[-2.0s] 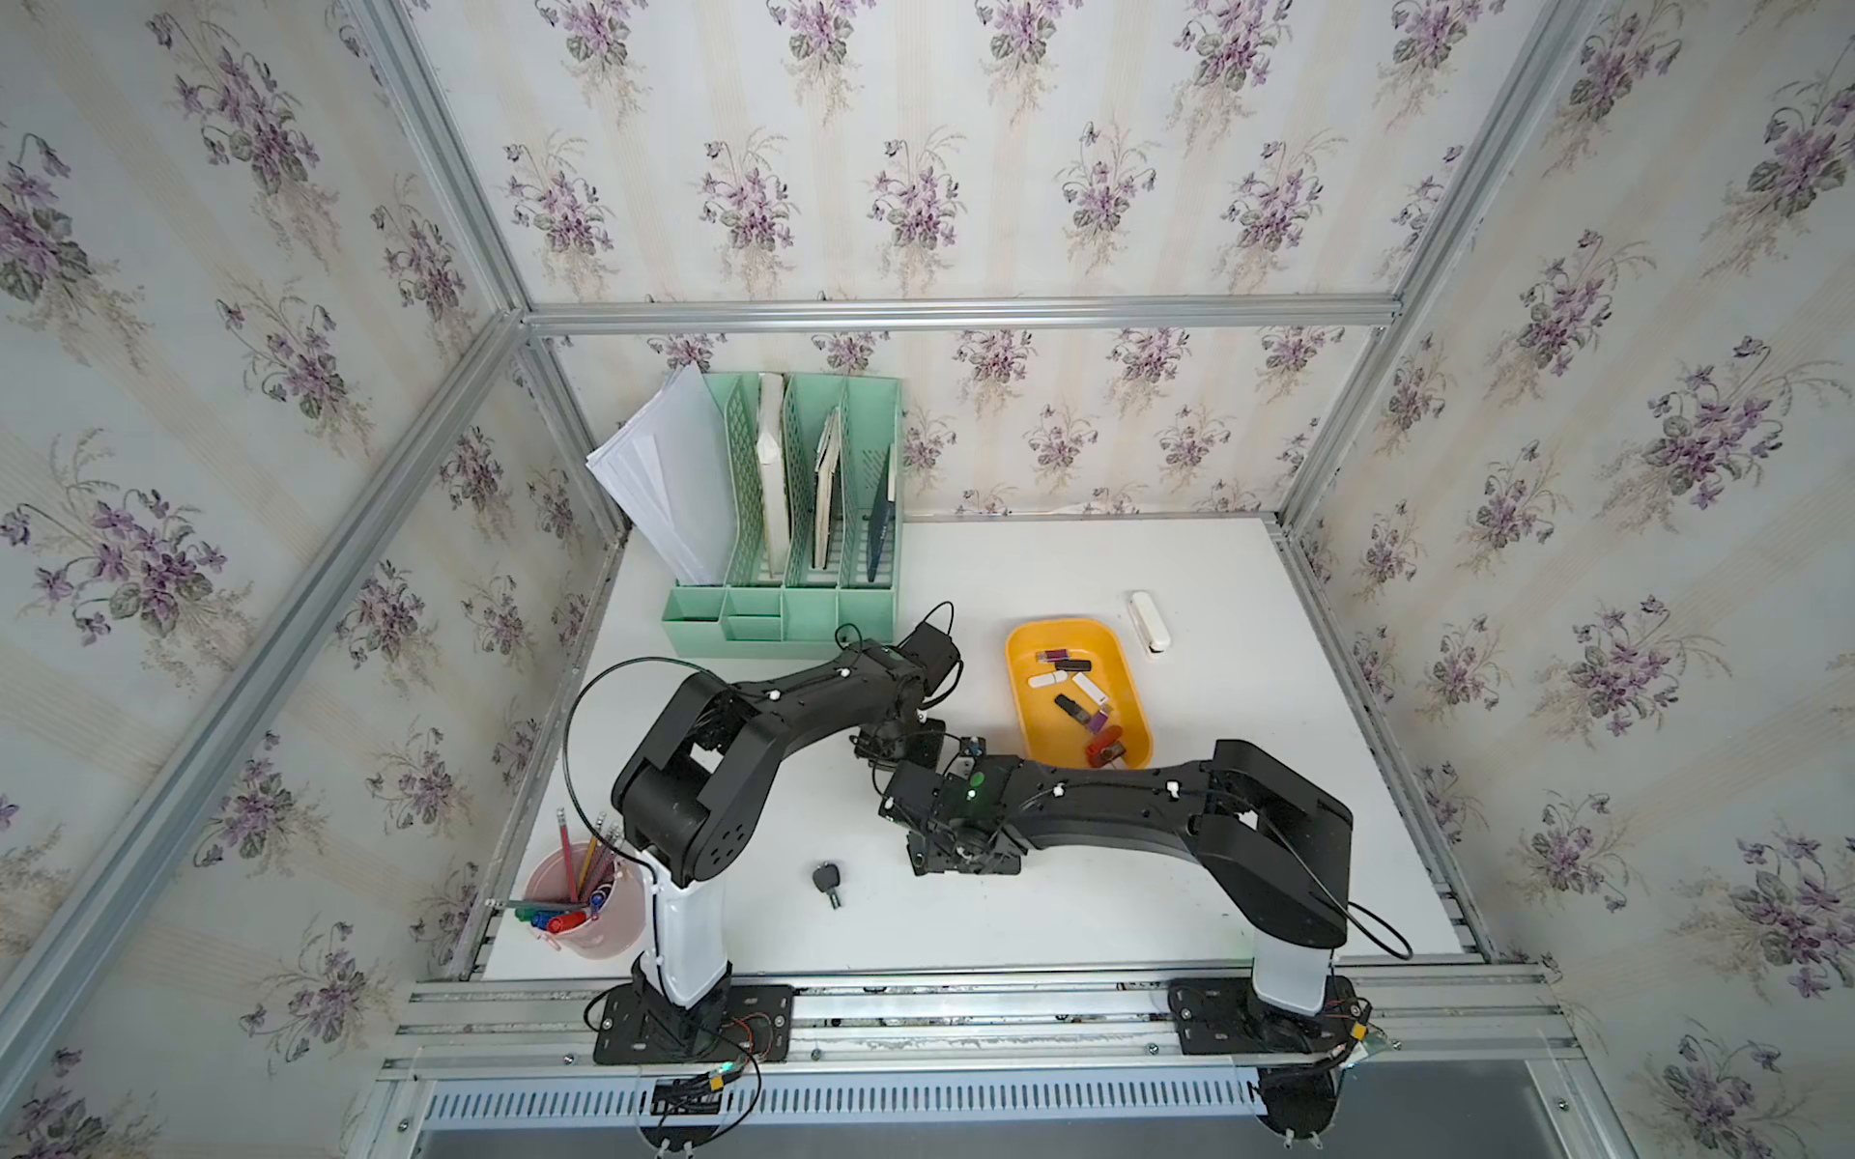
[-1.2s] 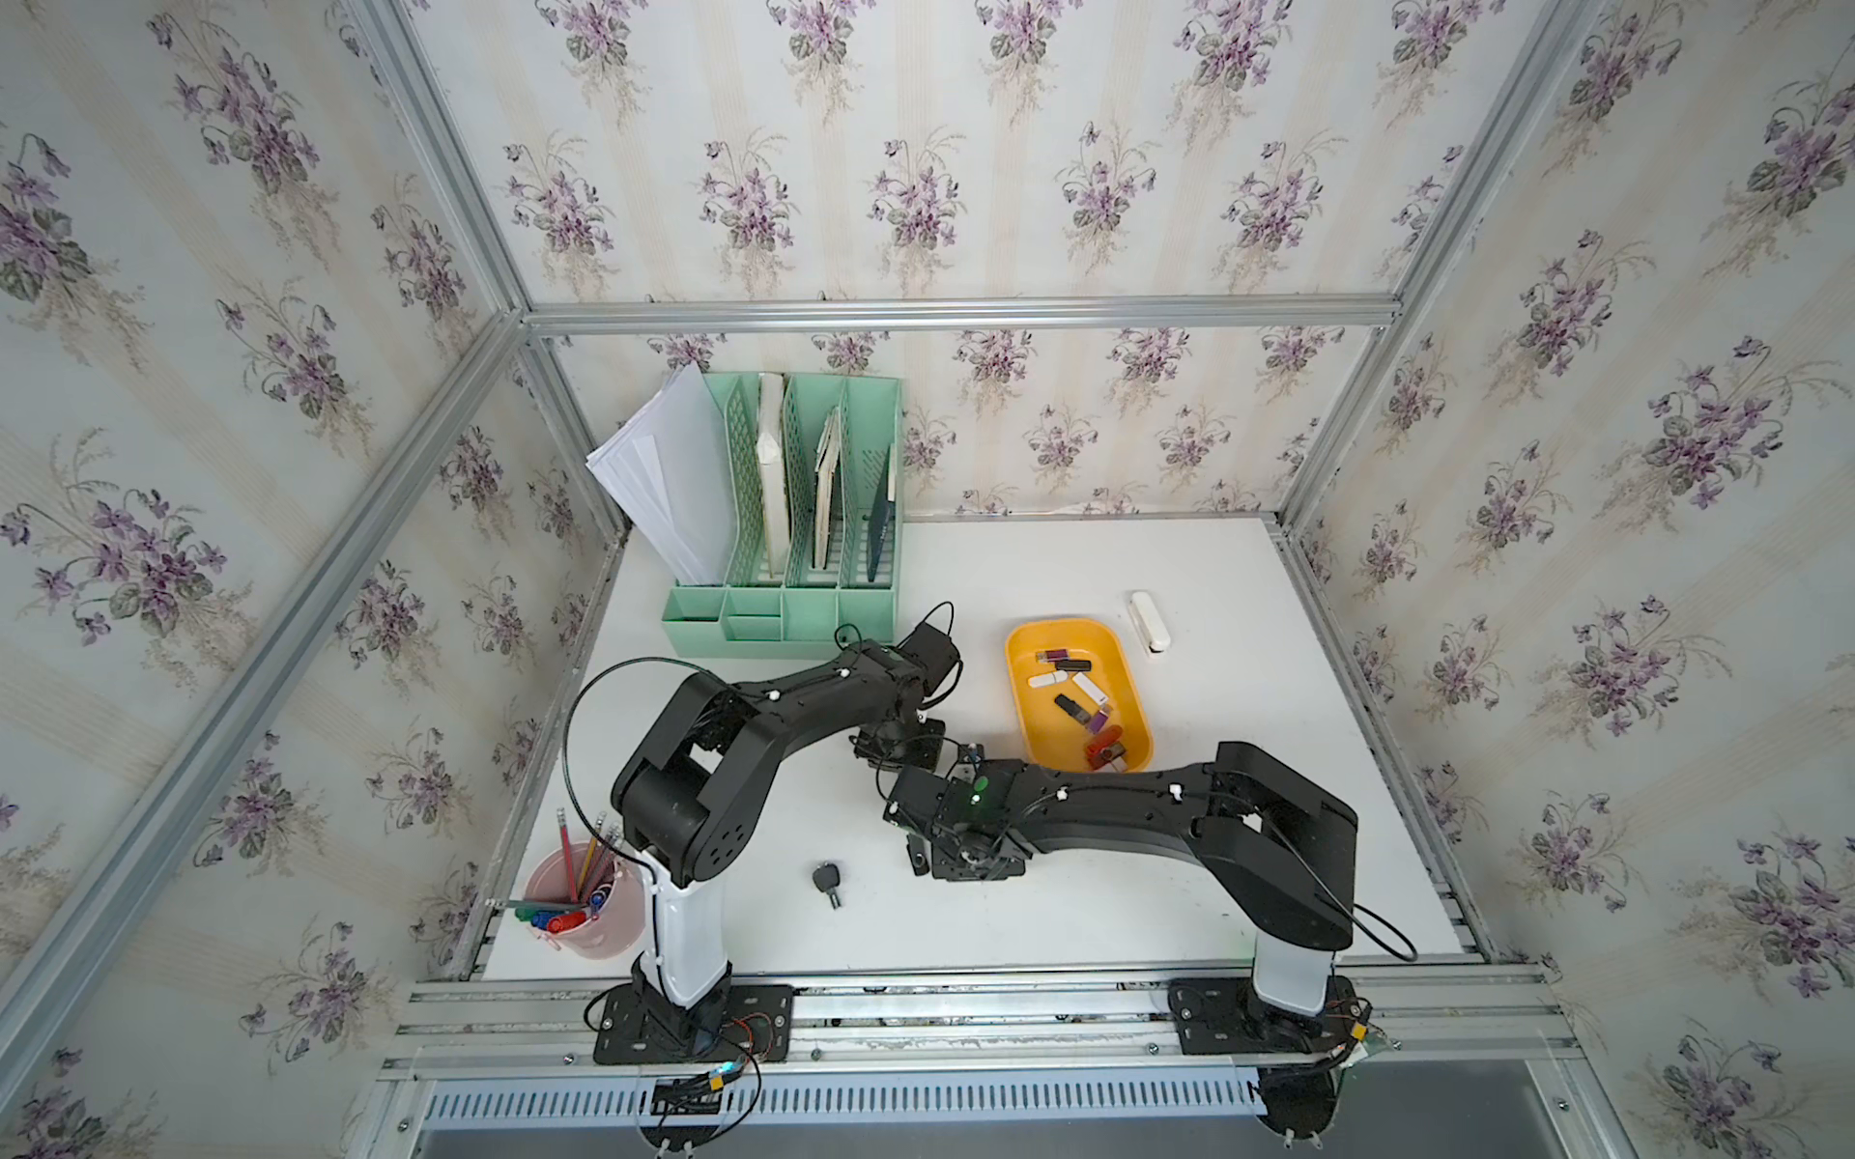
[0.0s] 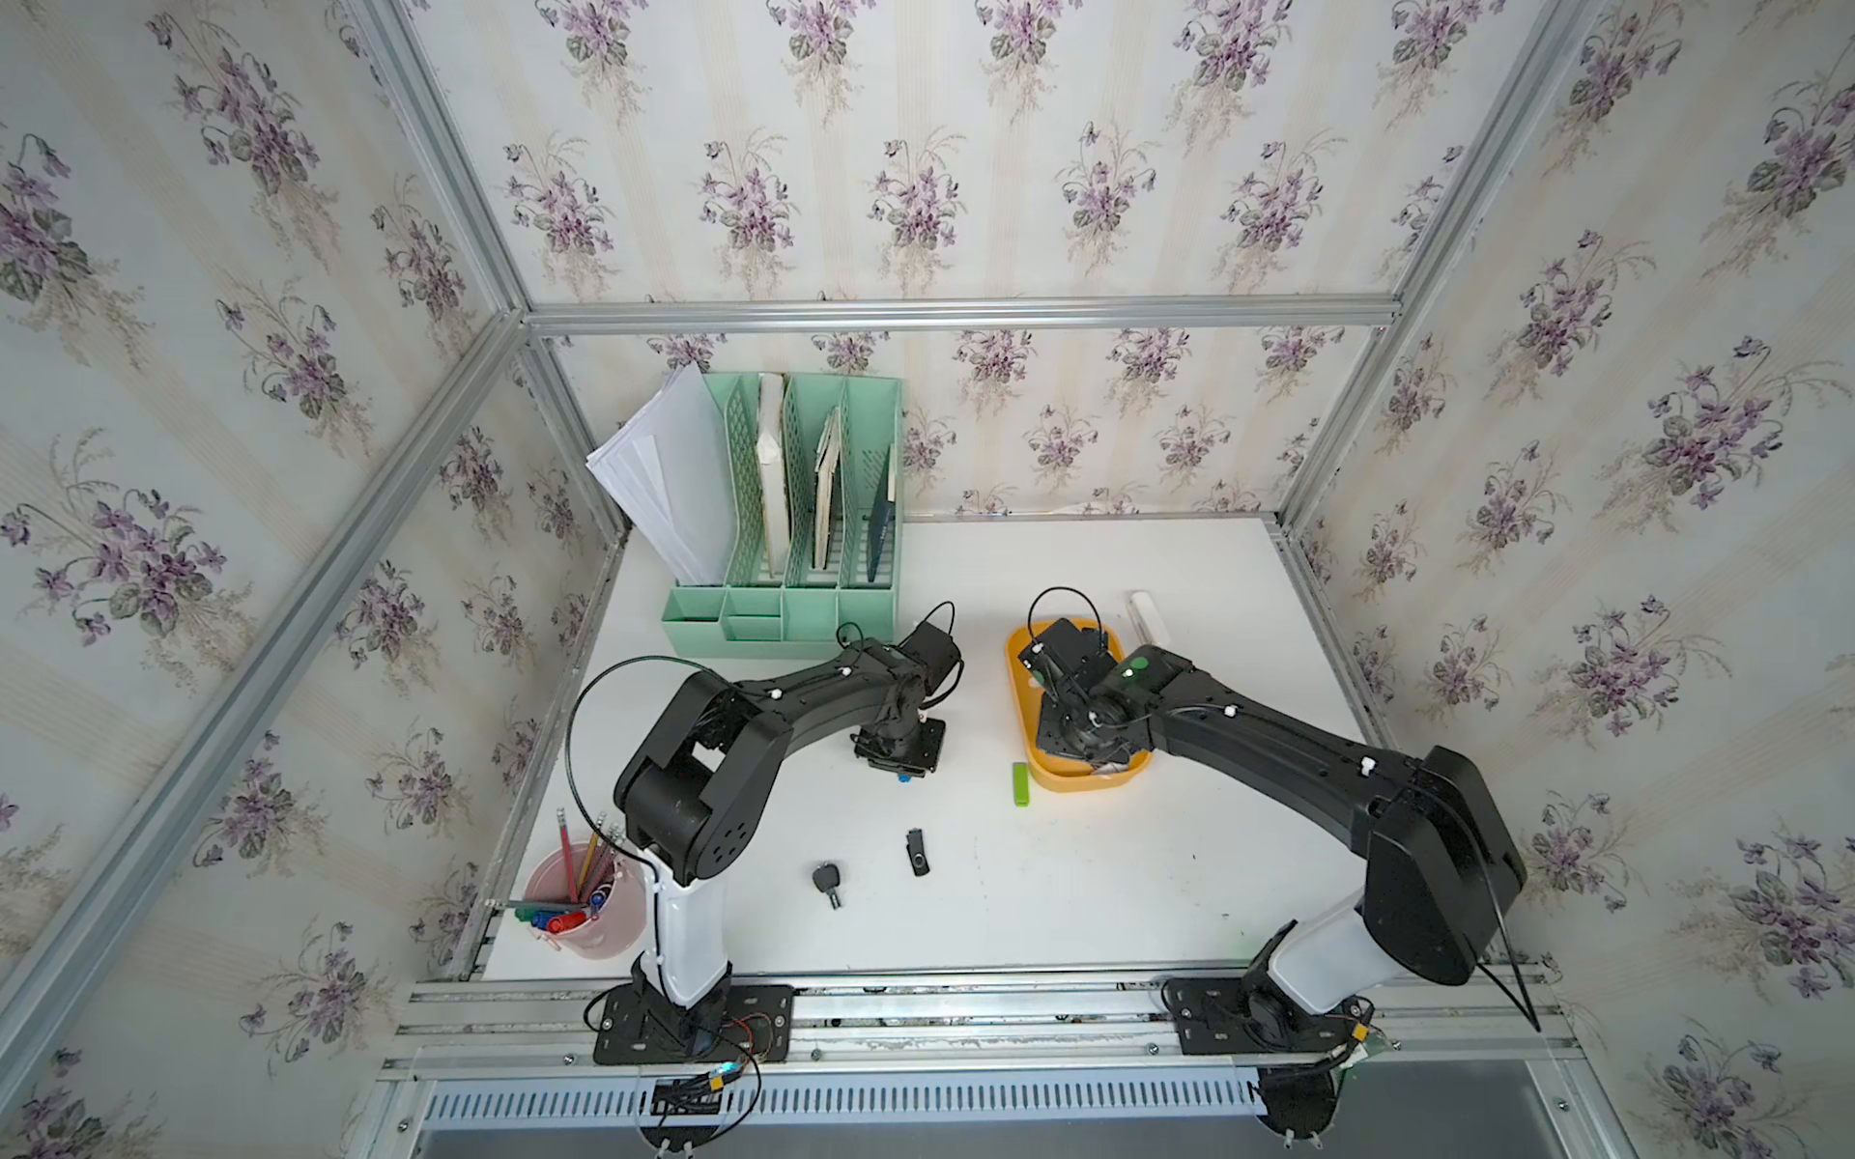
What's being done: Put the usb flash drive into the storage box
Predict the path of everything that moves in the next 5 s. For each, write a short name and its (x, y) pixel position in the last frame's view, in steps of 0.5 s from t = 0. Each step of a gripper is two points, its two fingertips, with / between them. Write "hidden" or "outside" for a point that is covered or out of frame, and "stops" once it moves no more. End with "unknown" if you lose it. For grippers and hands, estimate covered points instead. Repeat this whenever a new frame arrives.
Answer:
robot's right gripper: (1057, 738)/(1074, 741) (1060, 729)/(1076, 730) (1058, 730)/(1073, 732) (1070, 678)/(1107, 685) (1164, 719)/(1207, 729) (1129, 744)/(1171, 754) (1139, 745)/(1183, 755) stops

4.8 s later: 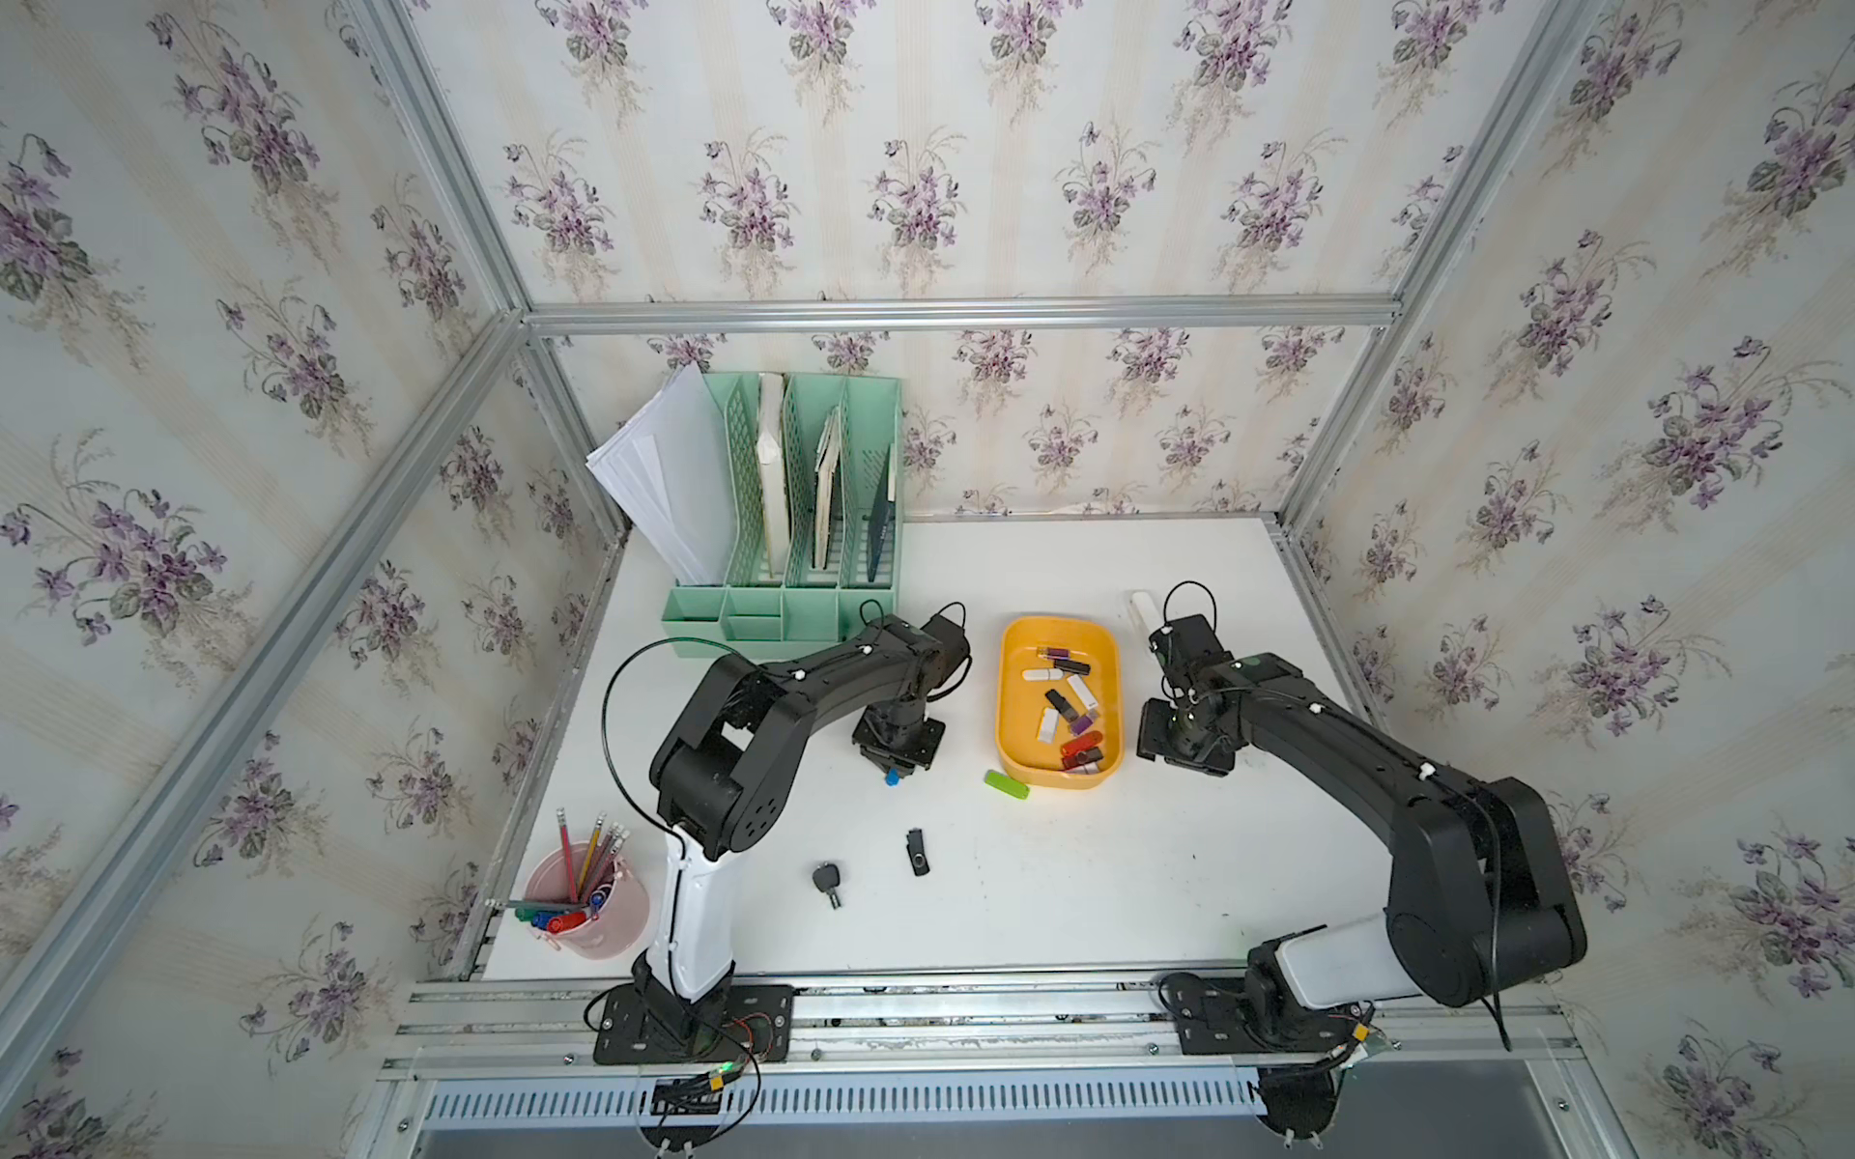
yellow storage box: (1058, 698) (1058, 698) (1058, 698) (1058, 698) (1058, 698) (1058, 698) (1053, 697) (1021, 683) (972, 657) stops
white usb flash drive: (1049, 724) (1049, 724) (1049, 724) (1049, 724) (1049, 724) (1049, 724) (1045, 723) (1013, 707) (962, 678) stops
blue usb flash drive: (893, 774) (940, 721) (982, 694) (1017, 704) (1034, 711) (1029, 713) (1027, 710) (1002, 692) (959, 661) stops
robot's left gripper: (890, 769)/(903, 773) (914, 714)/(928, 718) (1001, 677)/(1015, 683) (1030, 698)/(1043, 702) (1030, 708)/(1043, 713) (1024, 706)/(1044, 714) (997, 647)/(1044, 658) (852, 713)/(916, 723) (802, 757)/(871, 762) (789, 772)/(859, 775) (780, 781)/(851, 784)
robot's right gripper: (1146, 748)/(1190, 759) (1149, 753)/(1193, 764) (1164, 758)/(1208, 771) (1164, 757)/(1208, 771) (1163, 762)/(1206, 776) (1162, 764)/(1205, 778) (1147, 760)/(1188, 774) (1068, 737)/(1106, 746) (1002, 723)/(1040, 724) (994, 770)/(1036, 760) (977, 799)/(1017, 784)

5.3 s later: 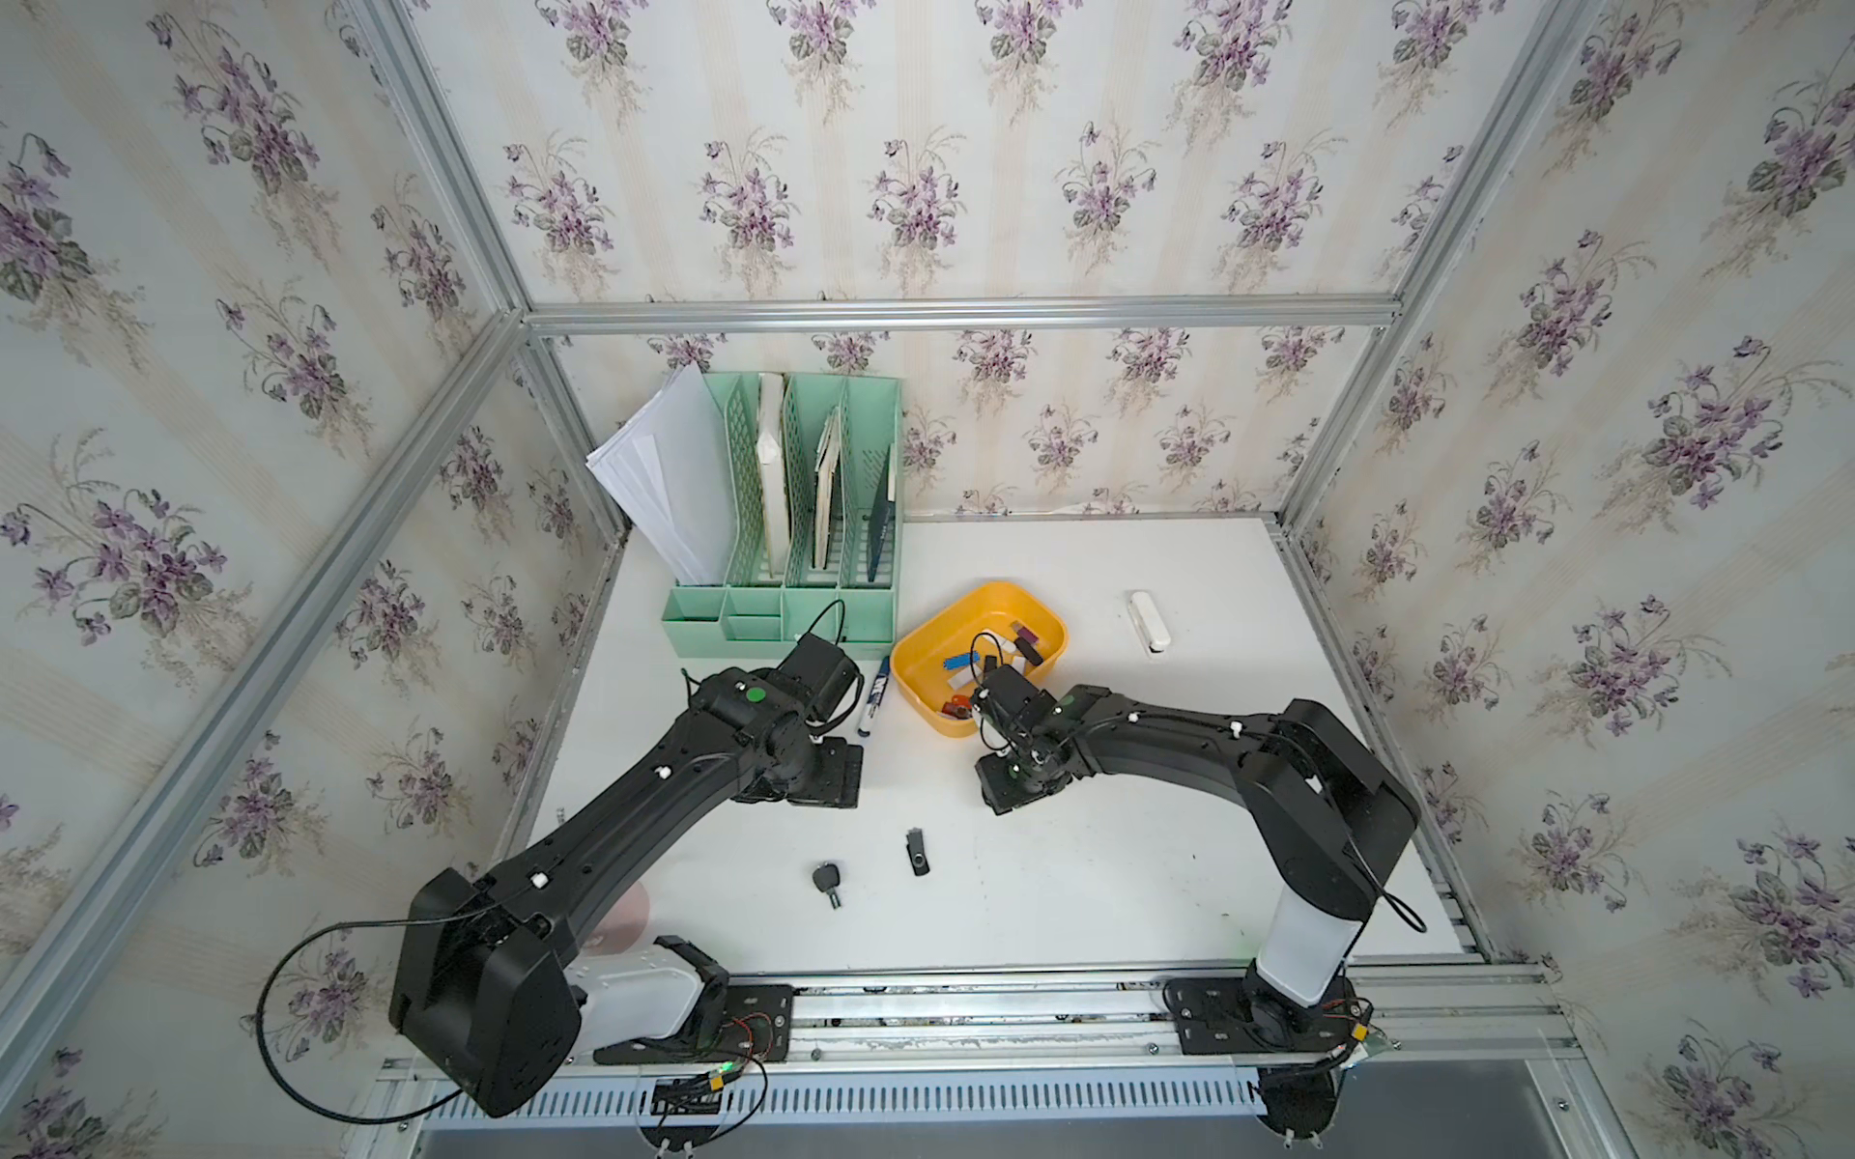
robot's left gripper: (777, 788)/(848, 790) (775, 791)/(846, 793) (775, 797)/(845, 800) (782, 802)/(851, 805) (796, 806)/(863, 810) (799, 806)/(866, 809) (799, 806)/(865, 810) (817, 809)/(884, 815) (830, 814)/(898, 823) (803, 805)/(875, 810) (746, 812)/(822, 808)
robot's right gripper: (985, 800)/(1015, 788) (995, 795)/(1010, 789) (997, 795)/(1010, 790) (964, 702)/(977, 698) (950, 672)/(962, 669) (927, 673)/(938, 670) (915, 676)/(939, 670) (950, 708)/(978, 701) (955, 710)/(985, 703) (978, 726)/(1010, 717) (901, 791)/(940, 772)

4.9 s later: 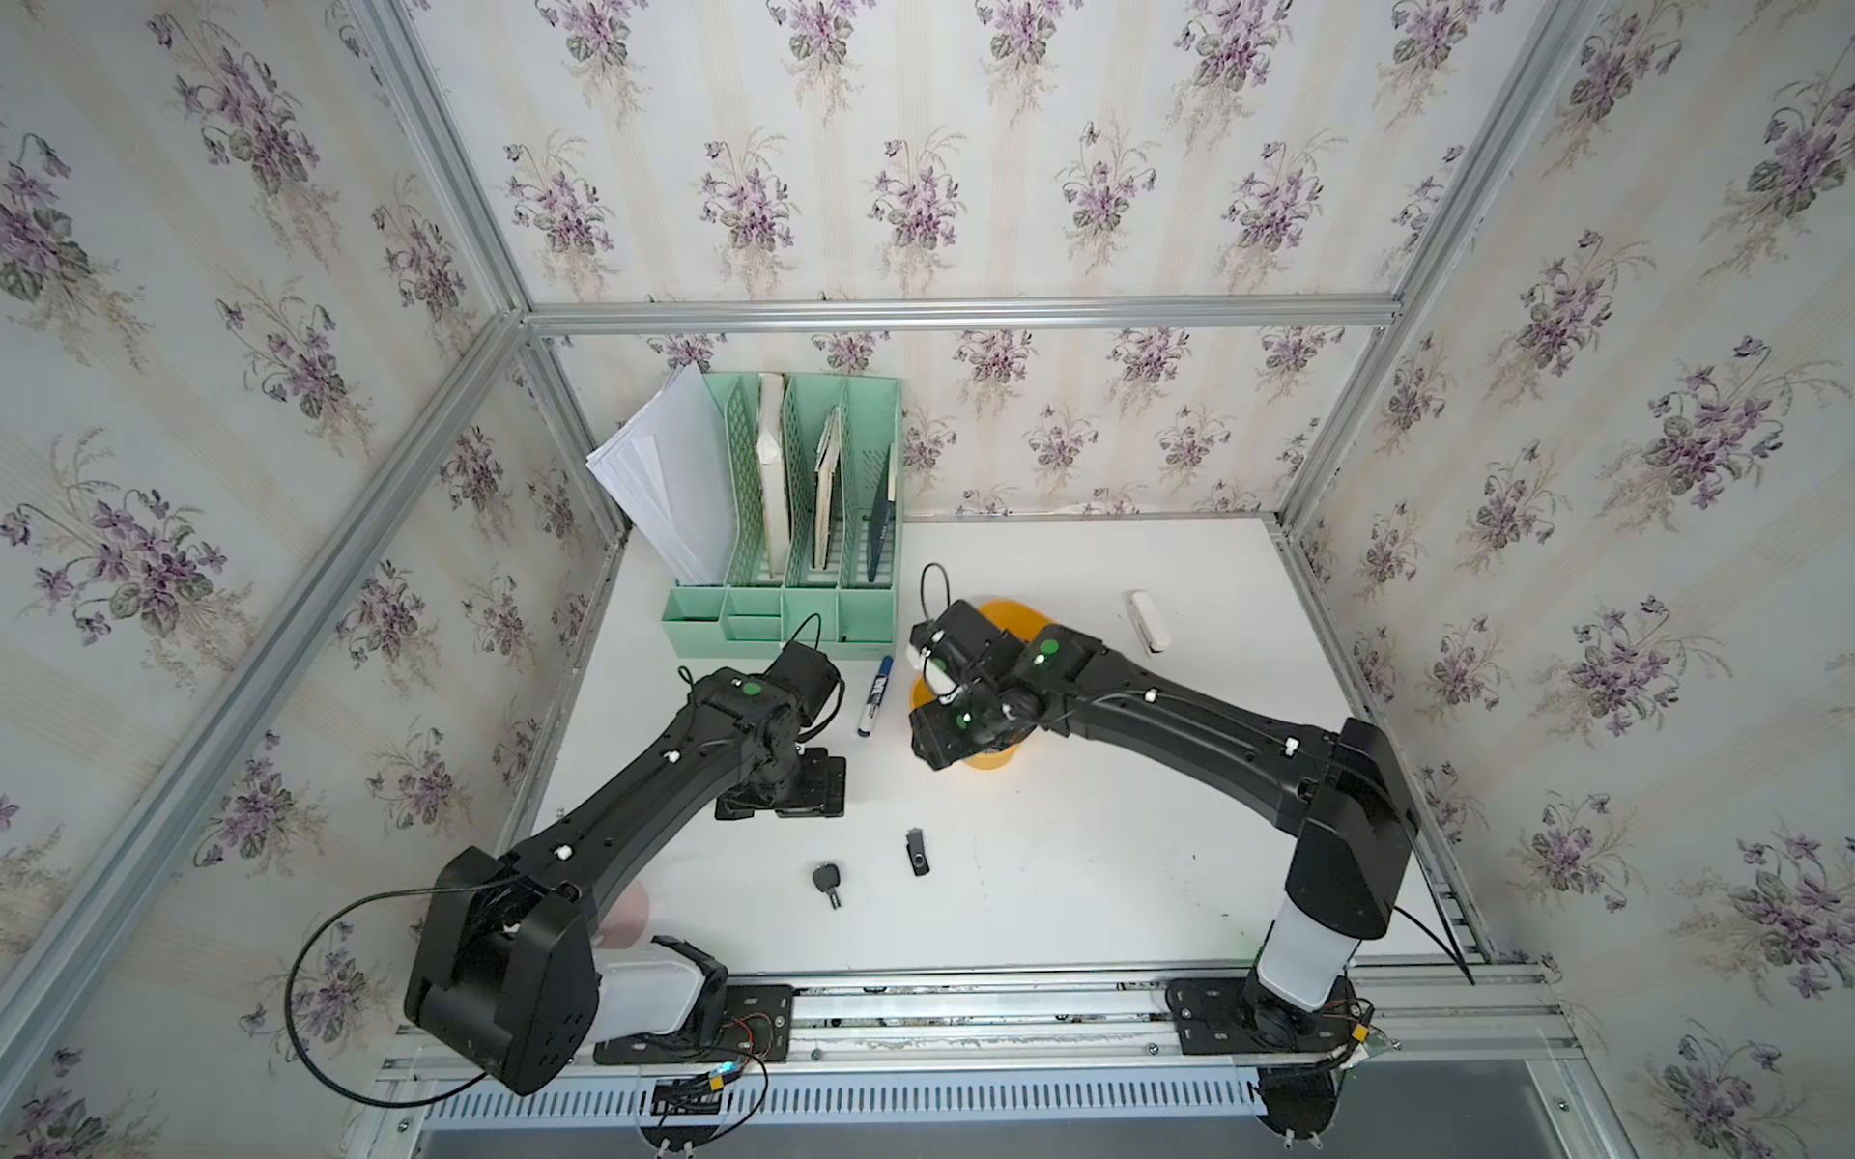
black usb flash drive: (916, 852) hidden hidden hidden hidden hidden hidden hidden hidden (974, 658) (974, 658)
robot's right gripper: (915, 751)/(953, 734) (894, 862)/(932, 842) (896, 865)/(928, 848) (905, 860)/(919, 852) (901, 833)/(915, 826) (962, 682)/(976, 681) (982, 654)/(994, 657) (970, 650)/(981, 655) stops

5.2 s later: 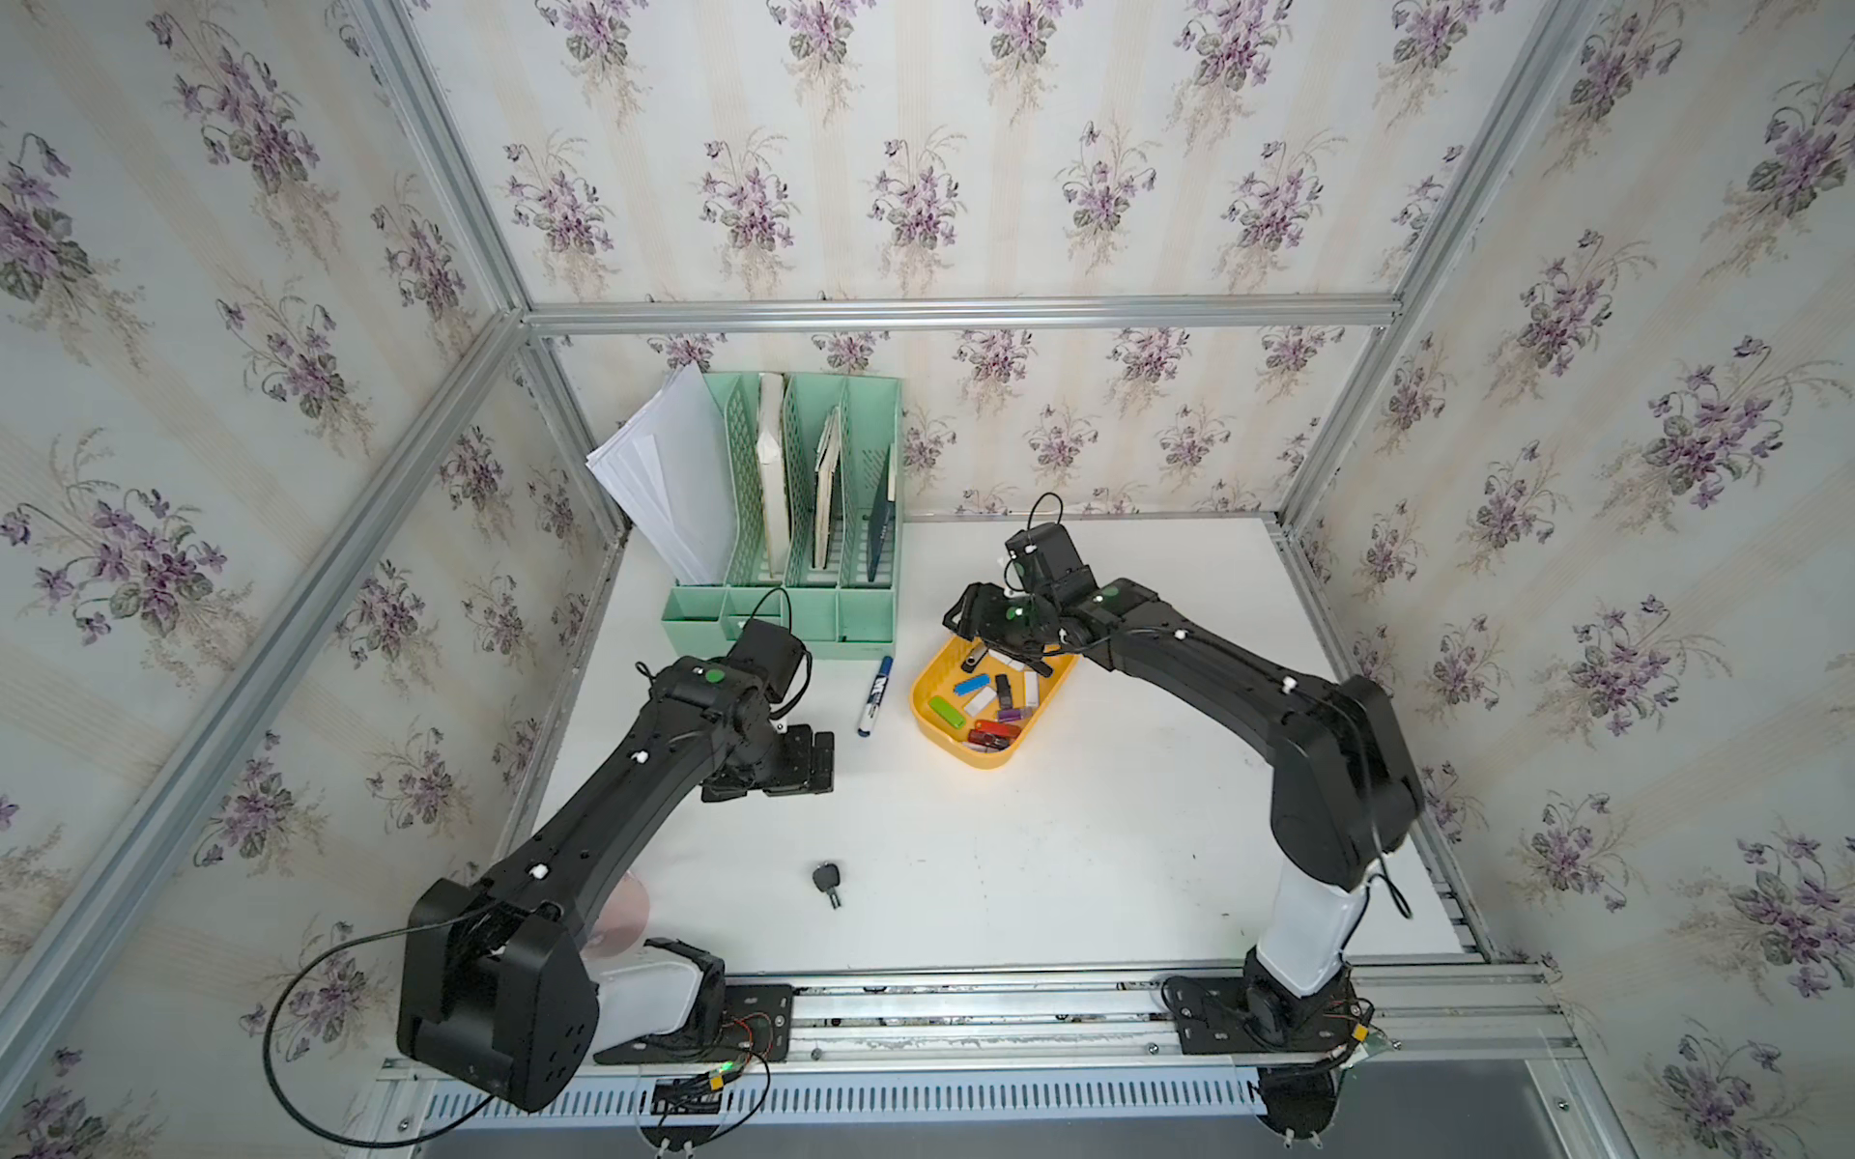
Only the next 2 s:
robot's left gripper: (747, 788)/(825, 781) (671, 717)/(754, 712) (683, 697)/(757, 695) (700, 673)/(771, 676) (705, 672)/(775, 675)
robot's right gripper: (949, 619)/(987, 634) (1077, 657)/(1150, 664) (1184, 672)/(1261, 685) (1186, 677)/(1258, 687) (1181, 659)/(1252, 667)

